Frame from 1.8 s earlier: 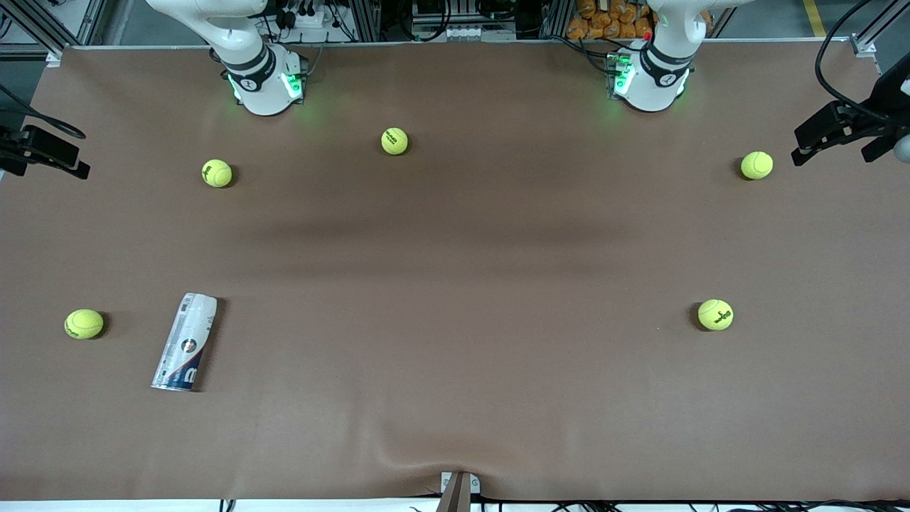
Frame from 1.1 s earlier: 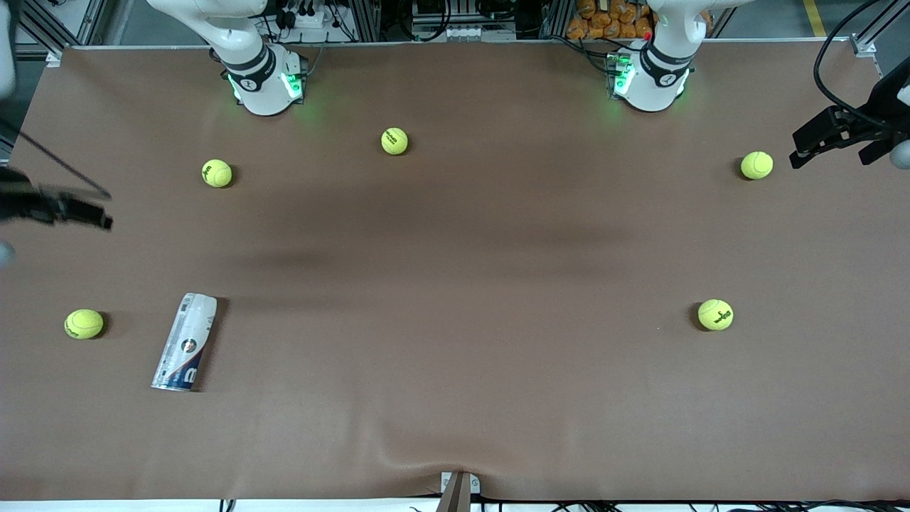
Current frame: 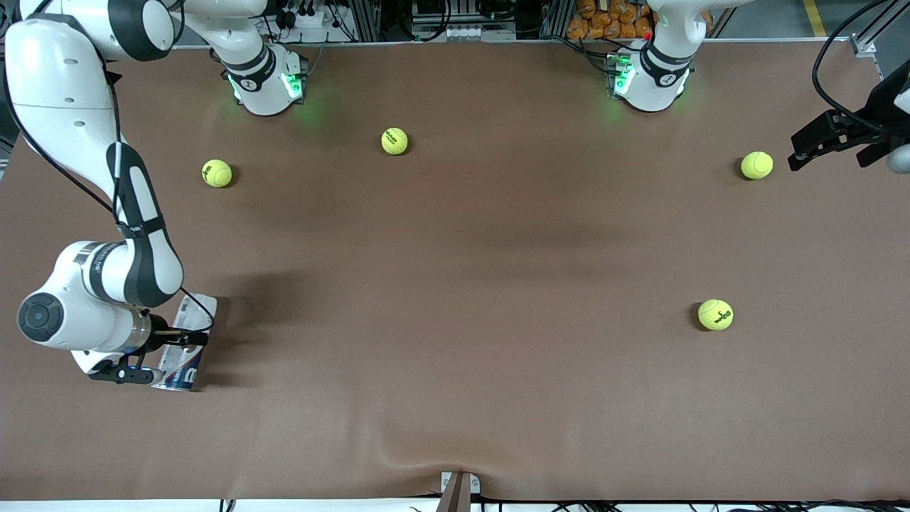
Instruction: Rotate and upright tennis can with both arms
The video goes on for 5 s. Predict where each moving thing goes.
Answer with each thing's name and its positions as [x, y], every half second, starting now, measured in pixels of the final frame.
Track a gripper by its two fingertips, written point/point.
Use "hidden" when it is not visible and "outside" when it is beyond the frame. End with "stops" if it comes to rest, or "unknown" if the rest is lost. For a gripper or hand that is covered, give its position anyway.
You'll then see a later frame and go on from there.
white and blue tennis can: [185, 343] [185, 343] [180, 350] [200, 360] [302, 342] [403, 295] [475, 261] [473, 268] [471, 274] stops
robot's left gripper: [793, 166]/[857, 162] [793, 166]/[856, 162] [793, 166]/[856, 162] [793, 166]/[856, 162] [793, 167]/[856, 163] [793, 167]/[856, 163] [792, 169]/[854, 165] [781, 178]/[842, 174] [773, 181]/[833, 179] [769, 185]/[828, 182] [750, 197]/[806, 196]
robot's right gripper: [164, 337]/[201, 340] [171, 337]/[208, 340] [175, 346]/[200, 347] [194, 360]/[218, 353] [286, 349]/[308, 331] [406, 301]/[416, 278] [480, 272]/[480, 251] [468, 284]/[468, 264] [468, 293]/[467, 260] [470, 294]/[470, 260] [480, 281]/[479, 246]

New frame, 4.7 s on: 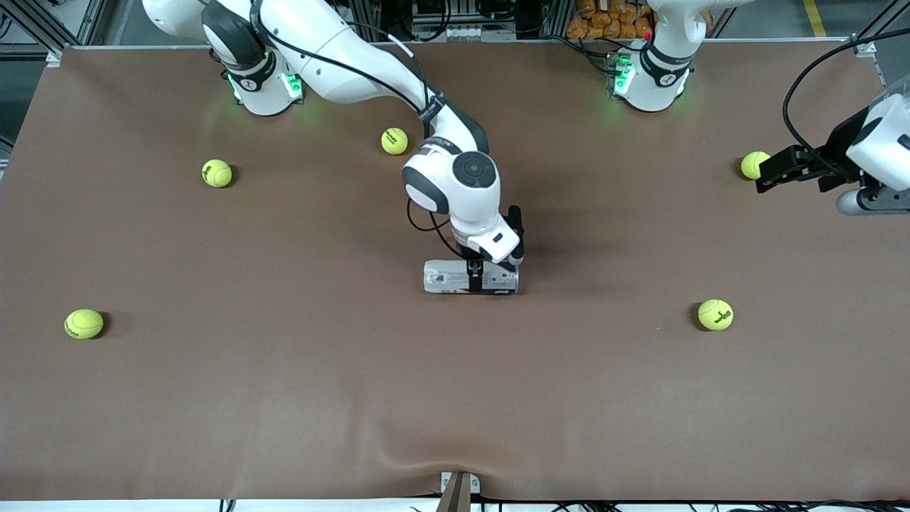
white and blue tennis can: [471, 276] [471, 275] [471, 275] [471, 274] [471, 274] [471, 274] [471, 274] [471, 274] [471, 274] [467, 280] [460, 291]
robot's left gripper: [760, 188]/[818, 186] [732, 204]/[786, 204] [660, 236]/[699, 238] [608, 266]/[632, 260] [565, 270]/[582, 265] [548, 272]/[557, 269] [524, 276]/[532, 273] [519, 278]/[525, 275] [507, 277]/[510, 274] [500, 278]/[500, 278] [492, 292]/[492, 292]
robot's right gripper: [474, 288]/[473, 254] [479, 276]/[482, 240] [397, 307]/[421, 270] [280, 325]/[318, 291] [176, 315]/[225, 290] [79, 266]/[134, 252] [30, 223]/[87, 219] [19, 185]/[75, 185] [20, 164]/[77, 165] stops

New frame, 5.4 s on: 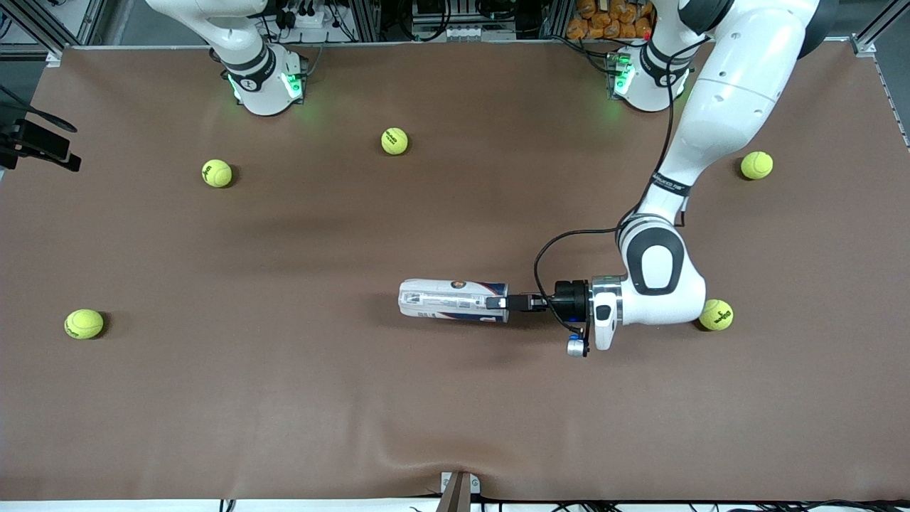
white and blue tennis can: [454, 300] [457, 285] [460, 267] [461, 257] [460, 255] [458, 252] [455, 253] stops
robot's left gripper: [486, 304]/[487, 304] [486, 293]/[487, 293] [472, 266]/[474, 267] [460, 251]/[462, 251] [452, 241]/[454, 241] [445, 237]/[447, 238] [427, 243]/[447, 248] [419, 226]/[466, 237] [541, 232]/[600, 232] [675, 210]/[738, 201] [706, 192]/[761, 178]

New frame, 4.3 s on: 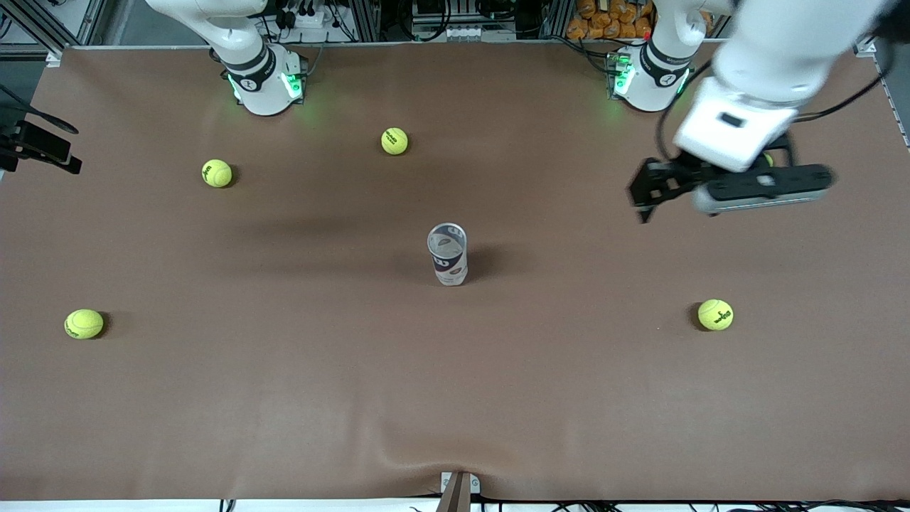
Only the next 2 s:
robot's left gripper: [648, 217]/[711, 210] [696, 198]/[754, 185] [723, 190]/[778, 179] [772, 187]/[831, 182] [782, 176]/[844, 170]

